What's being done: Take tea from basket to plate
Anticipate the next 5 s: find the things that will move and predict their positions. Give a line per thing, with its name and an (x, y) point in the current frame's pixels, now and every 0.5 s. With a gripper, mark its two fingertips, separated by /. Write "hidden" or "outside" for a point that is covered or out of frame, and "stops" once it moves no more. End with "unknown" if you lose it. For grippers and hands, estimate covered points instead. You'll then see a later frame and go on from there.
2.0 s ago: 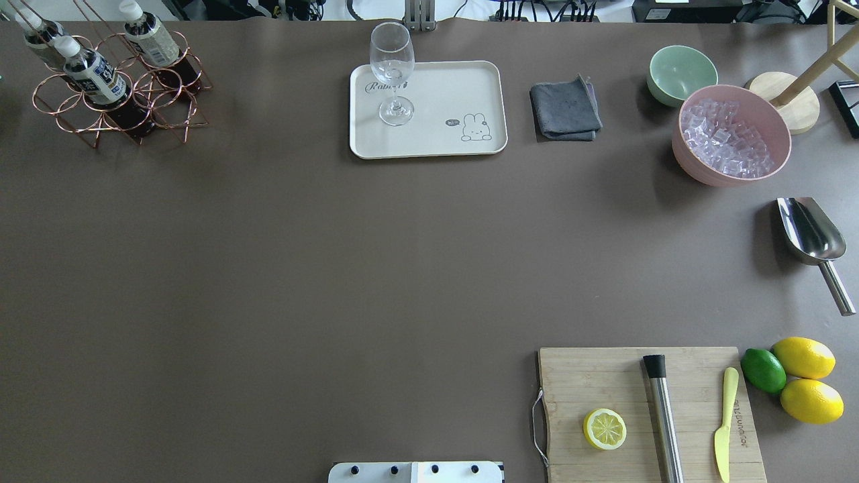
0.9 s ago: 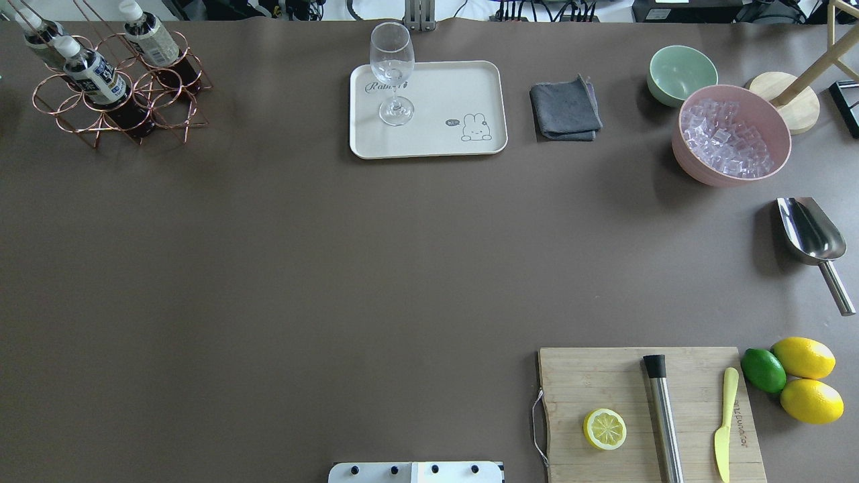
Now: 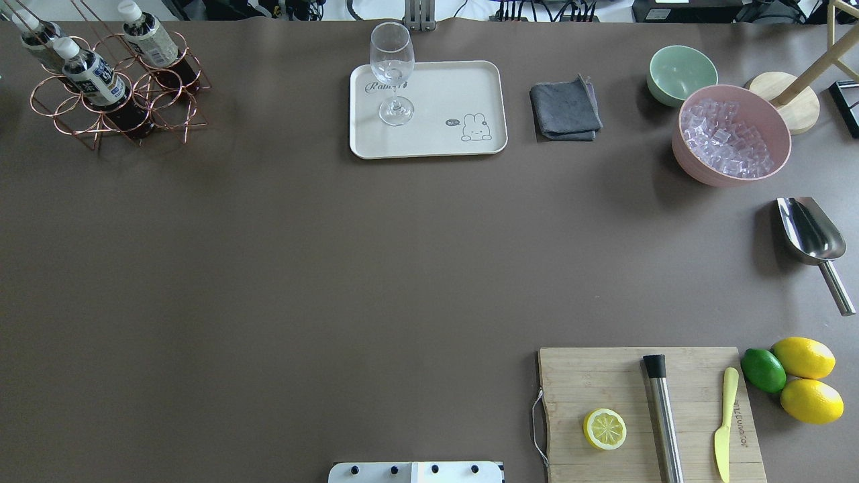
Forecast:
copper wire basket: (114, 83) (103, 83) (79, 89) (57, 96) (74, 109) (142, 136) (212, 189) (267, 247) (311, 267) (342, 271) (362, 274)
tea bottle with white cap: (160, 50) (152, 46) (124, 53) (97, 60) (120, 72) (195, 99) (268, 156) (325, 216) (367, 231) (397, 233) (419, 238)
tea bottle with white cap: (105, 90) (91, 86) (58, 95) (30, 105) (52, 120) (125, 150) (198, 208) (259, 268) (305, 289) (338, 293) (362, 297)
tea bottle with white cap: (56, 55) (42, 55) (20, 63) (4, 70) hidden (82, 91) (156, 146) (212, 208) (257, 232) (288, 238) (305, 243)
robot's left gripper: outside outside outside outside outside (7, 5)/(6, 23) (107, 75)/(105, 94) (198, 157)/(197, 176) (253, 189)/(253, 209) (283, 190)/(284, 210) (330, 197)/(331, 217)
robot's right gripper: outside outside outside outside outside outside outside outside outside outside (781, 141)/(814, 112)

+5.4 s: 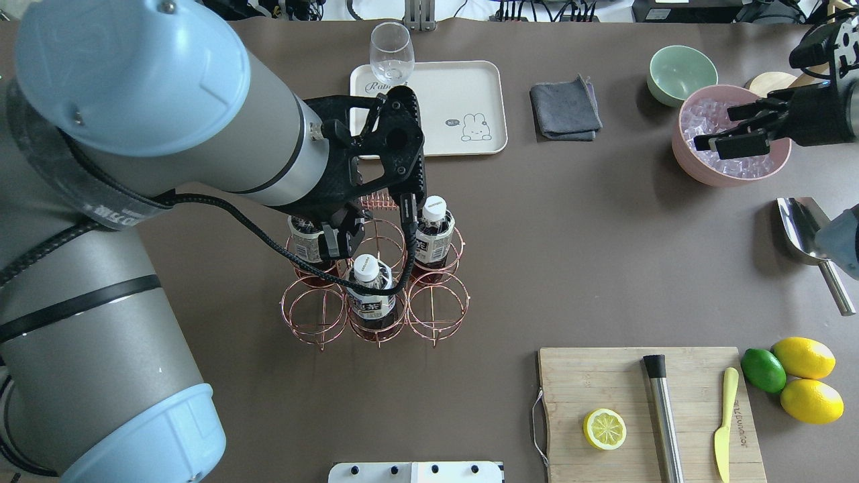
copper wire basket: (374, 275) (380, 278) (386, 282) stops
tea bottle with white cap: (374, 297) (380, 300) (385, 303) stops
robot's left gripper: (358, 197)/(359, 216) (367, 202)/(369, 221) (371, 208)/(372, 227) (375, 215)/(376, 234) stops
robot's right gripper: (699, 143)/(730, 115) (604, 149)/(634, 128) (549, 189)/(581, 160) (494, 192)/(528, 159) (482, 192)/(516, 156) (463, 194)/(500, 153) (448, 220)/(485, 178) (431, 243)/(468, 202) (429, 234)/(458, 203) (427, 214)/(457, 183) (424, 220)/(452, 191)

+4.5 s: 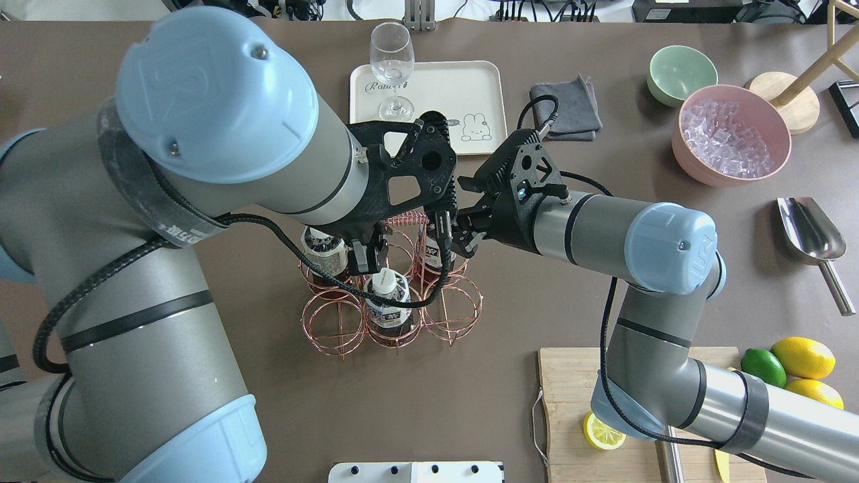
copper wire basket: (391, 284) (391, 285) (392, 286) (392, 286) (392, 286) (394, 287) (400, 278) (410, 263) (384, 234) (358, 192) (288, 152)
tea bottle with white cap: (440, 243) (442, 243) (445, 242) (448, 233) (456, 207) (487, 143) (508, 86) (512, 43) (498, 41) (479, 56) (467, 71)
tea bottle with white cap: (389, 305) (390, 306) (391, 307) (391, 307) (391, 307) (392, 308) (398, 300) (407, 285) (381, 256) (352, 211) (279, 169)
tea bottle with white cap: (326, 252) (326, 254) (326, 255) (326, 255) (326, 255) (328, 256) (335, 247) (347, 232) (318, 209) (297, 162) (246, 131)
robot's left gripper: (378, 214)/(379, 233) (378, 216)/(380, 234) (379, 218)/(381, 237) (380, 219)/(381, 238) (380, 219)/(381, 238) (381, 219)/(382, 238) (383, 218)/(385, 237) (377, 199)/(378, 218) (347, 153)/(349, 172) (298, 92)/(299, 113) (187, 6)/(188, 28)
robot's right gripper: (427, 215)/(457, 183) (424, 220)/(453, 190) (427, 213)/(440, 200) (428, 204)/(443, 191) (440, 166)/(456, 153) (471, 77)/(489, 66) (535, 3)/outside outside outside (469, 5)/outside (451, 27)/(468, 21)

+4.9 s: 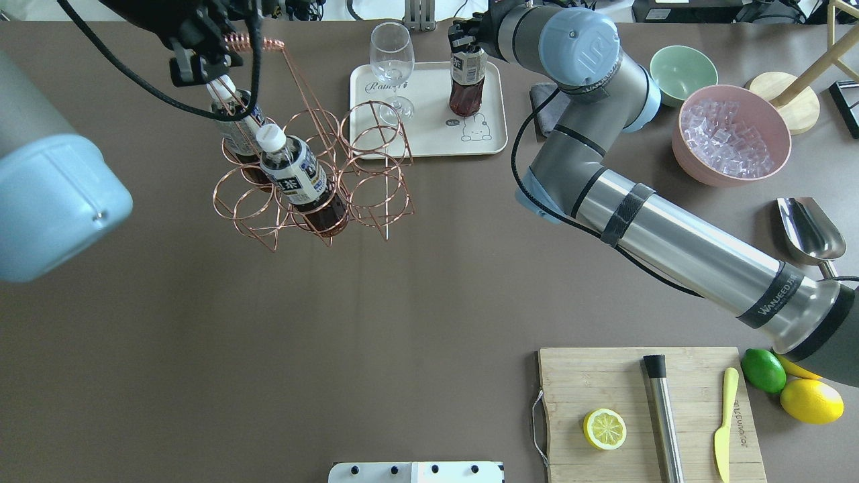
copper wire basket: (311, 164) (214, 114) (117, 65) (48, 37) (46, 55) (43, 63) (52, 77) (62, 80) (72, 84) (81, 89) (83, 90)
tea bottle with white cap: (303, 181) (201, 130) (99, 79) (27, 50) (25, 68) (25, 75) (35, 86) (43, 89) (49, 96) (55, 102) (56, 103)
tea bottle with white cap: (246, 131) hidden hidden hidden hidden hidden (8, 48) (15, 49) (19, 52) stops
robot's left gripper: (223, 36)/(225, 57) outside outside outside outside outside outside outside outside outside outside
robot's right gripper: (455, 25)/(471, 19) (436, 30)/(472, 18) (430, 14)/outside outside outside (786, 57)/(852, 50) outside outside outside outside outside

